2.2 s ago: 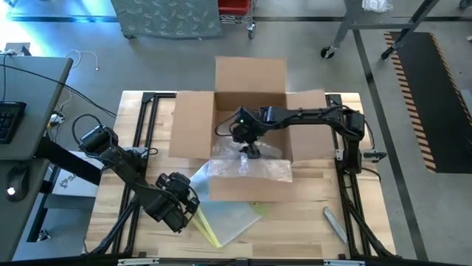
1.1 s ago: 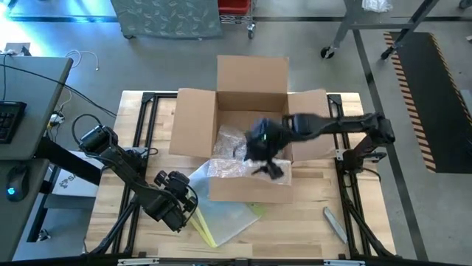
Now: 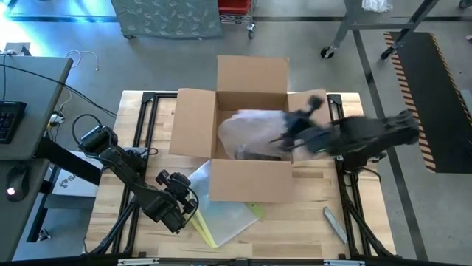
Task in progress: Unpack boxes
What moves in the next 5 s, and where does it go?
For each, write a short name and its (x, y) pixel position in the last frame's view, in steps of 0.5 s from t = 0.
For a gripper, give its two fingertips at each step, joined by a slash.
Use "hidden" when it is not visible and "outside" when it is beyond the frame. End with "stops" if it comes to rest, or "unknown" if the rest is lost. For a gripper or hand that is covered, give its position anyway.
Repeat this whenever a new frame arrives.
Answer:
clear bubble wrap: (263, 136) (291, 167) (292, 178) (295, 182) (300, 186) (305, 190) (310, 194) (320, 200) (321, 198) (318, 195) (317, 195)
translucent zip bag with yellow-green edges: (221, 203) (221, 203) (221, 203) (221, 203) (221, 203) (221, 202) (219, 201) (213, 202) (212, 207) (212, 206) (210, 202)
robot's left gripper: (188, 183)/(188, 183) (187, 183)/(187, 183) (187, 183)/(187, 183) (187, 182)/(187, 182) (187, 181)/(187, 181) (189, 176)/(189, 176) (188, 177)/(188, 177) (182, 182)/(182, 182) (181, 226)/(181, 226) (203, 207)/(203, 207) (183, 219)/(185, 221)
robot's right gripper: (280, 111)/(280, 111) (346, 175)/(346, 175) (339, 209)/(339, 209) (362, 220)/(362, 216) (315, 175)/(316, 170) (270, 156)/(270, 153) (304, 175)/(304, 174) (330, 188)/(330, 187) (286, 189)/(286, 187) (250, 159)/(250, 146) (249, 136)/(251, 125)

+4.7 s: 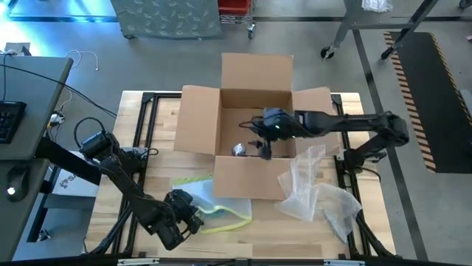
open cardboard box: (256, 125) (256, 125) (256, 125) (256, 125) (254, 120) (250, 112) (248, 106) (253, 109) (259, 112) (261, 117) (261, 117)
clear bubble wrap: (317, 195) (317, 195) (317, 195) (317, 195) (314, 197) (308, 201) (304, 205) (303, 205) stops
flat dark packet in clear plastic: (267, 157) (267, 157) (267, 157) (267, 157) (264, 149) (259, 137) (255, 127) (257, 124) (260, 122) (261, 126) (261, 126)
small shiny silver object: (239, 150) (239, 150) (239, 150) (239, 150) (235, 146) (229, 139) (224, 132) (228, 129) (232, 126) (235, 132) (235, 132)
robot's left gripper: (197, 208)/(197, 208) (181, 223)/(184, 226) (199, 152)/(202, 155) (206, 78)/(212, 84) (223, 89)/(228, 96) (226, 89)/(227, 91) (212, 64)/(213, 65) (221, 70)/(223, 71) (224, 73)/(225, 74) stops
robot's right gripper: (248, 143)/(250, 131) (249, 136)/(250, 126) (252, 139)/(252, 129) (257, 140)/(257, 129) (255, 144)/(255, 135) (254, 144)/(254, 134) (256, 126)/(259, 116) (250, 130)/(252, 121) (251, 126)/(251, 117) (234, 131)/(234, 123) (248, 130)/(245, 120)

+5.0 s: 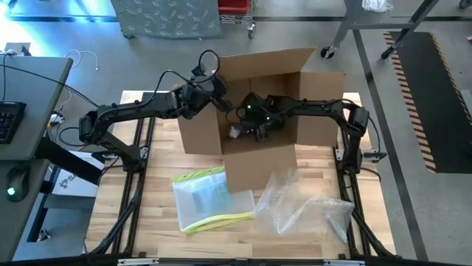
open cardboard box: (261, 117) (261, 117) (258, 121) (254, 127) (243, 122) (248, 116) (254, 113) stops
clear bubble wrap: (302, 208) (302, 208) (299, 218) (296, 230) (285, 236) stops
flat dark packet in clear plastic: (261, 126) (261, 126) (261, 129) (261, 132) (270, 152) (262, 199) (251, 234) (242, 242) (235, 231) (223, 231) (213, 230)
small shiny silver object: (235, 132) (235, 132) (233, 143) (230, 157) (219, 143) (220, 140) stops
robot's left gripper: (225, 76)/(226, 77) (226, 76)/(227, 78) (225, 76)/(226, 78) (219, 84)/(222, 87) (203, 67)/(208, 74) (214, 125)/(215, 133) (215, 206)/(215, 211) (222, 227)/(222, 233) (207, 207)/(208, 210) (207, 209)/(208, 211) (202, 209)/(203, 211)
robot's right gripper: (248, 130)/(245, 120) (252, 137)/(248, 128) (246, 129)/(246, 129) (255, 129)/(255, 129) (279, 143)/(279, 143) (274, 216)/(274, 216) (252, 240)/(252, 240) (234, 256)/(234, 256) (229, 245)/(229, 245) (217, 253)/(217, 253) (208, 247)/(208, 247)

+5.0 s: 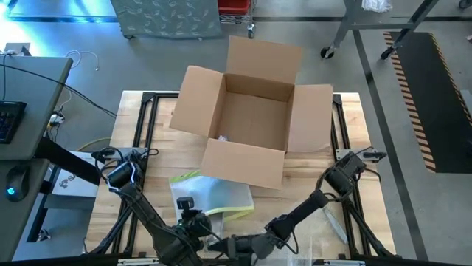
open cardboard box: (254, 113) (255, 113) (258, 108) (262, 102) (266, 97) (269, 93) stops
translucent zip bag with yellow-green edges: (211, 194) (209, 190) (209, 175) (212, 167) (215, 162) (218, 157) stops
flat dark packet in clear plastic: (213, 230) (208, 220) (206, 199) (205, 188) (210, 179) (210, 172) (207, 173) (210, 173) (213, 174) stops
small shiny silver object: (223, 140) (223, 140) (226, 137) (231, 132) (233, 127) hidden hidden hidden hidden hidden hidden
robot's left gripper: (202, 209)/(203, 211) (200, 212)/(200, 214) (199, 213)/(200, 215) (198, 219)/(199, 221) (190, 215)/(191, 217) (192, 220)/(193, 223) (192, 220)/(193, 223) (191, 218)/(193, 221) (191, 183)/(193, 187) (195, 169)/(197, 176) (195, 163)/(197, 166)
robot's right gripper: (208, 247)/(208, 247) (204, 230)/(204, 230) (198, 204)/(198, 204) (196, 196)/(196, 196) (203, 180)/(203, 180) (206, 168)/(206, 168) (200, 173)/(201, 165) (209, 172)/(212, 164) (213, 177)/(218, 167) stops

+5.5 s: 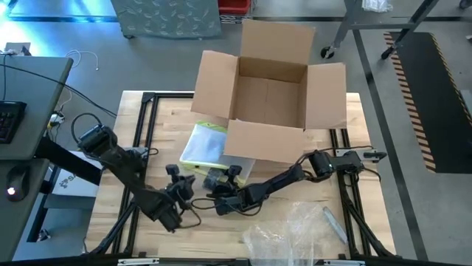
translucent zip bag with yellow-green edges: (218, 154) (218, 155) (218, 157) (217, 169) (214, 173) (214, 176) (215, 179) (215, 182) stops
flat dark packet in clear plastic: (214, 177) (213, 177) (212, 177) (215, 177) (215, 178) (216, 183) (218, 190) (235, 198) (258, 204) stops
robot's left gripper: (194, 175)/(195, 177) (191, 159)/(193, 169) (189, 161)/(190, 162) (197, 183)/(197, 183) (199, 182)/(199, 182) (192, 186)/(192, 186) (197, 191)/(197, 191) (200, 204)/(200, 204) (202, 210)/(202, 210) stops
robot's right gripper: (214, 180)/(219, 168) (213, 180)/(219, 168) (212, 178)/(218, 167) (209, 177)/(213, 165) (217, 179)/(222, 168) (220, 194)/(225, 181) (208, 188)/(214, 176) (247, 216)/(250, 205) (242, 219)/(242, 208) (252, 225)/(251, 213) (259, 209)/(261, 198)

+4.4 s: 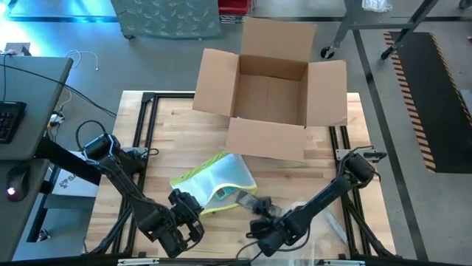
flat dark packet in clear plastic: (258, 204) (258, 202) (255, 205) (229, 204) (219, 194) (221, 191) (224, 192) (226, 192) (224, 197) (219, 192) (215, 195)
robot's left gripper: (204, 208)/(204, 208) (204, 209)/(204, 209) (204, 210)/(204, 210) (204, 210)/(204, 210) (203, 206)/(203, 206) (200, 203)/(200, 203) (200, 204)/(200, 204) (200, 205)/(200, 205) (199, 212)/(199, 212) (184, 195)/(184, 195) (187, 211)/(187, 211)
robot's right gripper: (253, 224)/(252, 212) (259, 210)/(260, 199) (256, 204)/(256, 203) (222, 203)/(222, 202) (212, 187)/(211, 184) (214, 193)/(212, 181) (235, 202)/(235, 188) (246, 182)/(252, 171) (248, 177)/(248, 177) (246, 173)/(246, 173) (233, 181)/(233, 181)

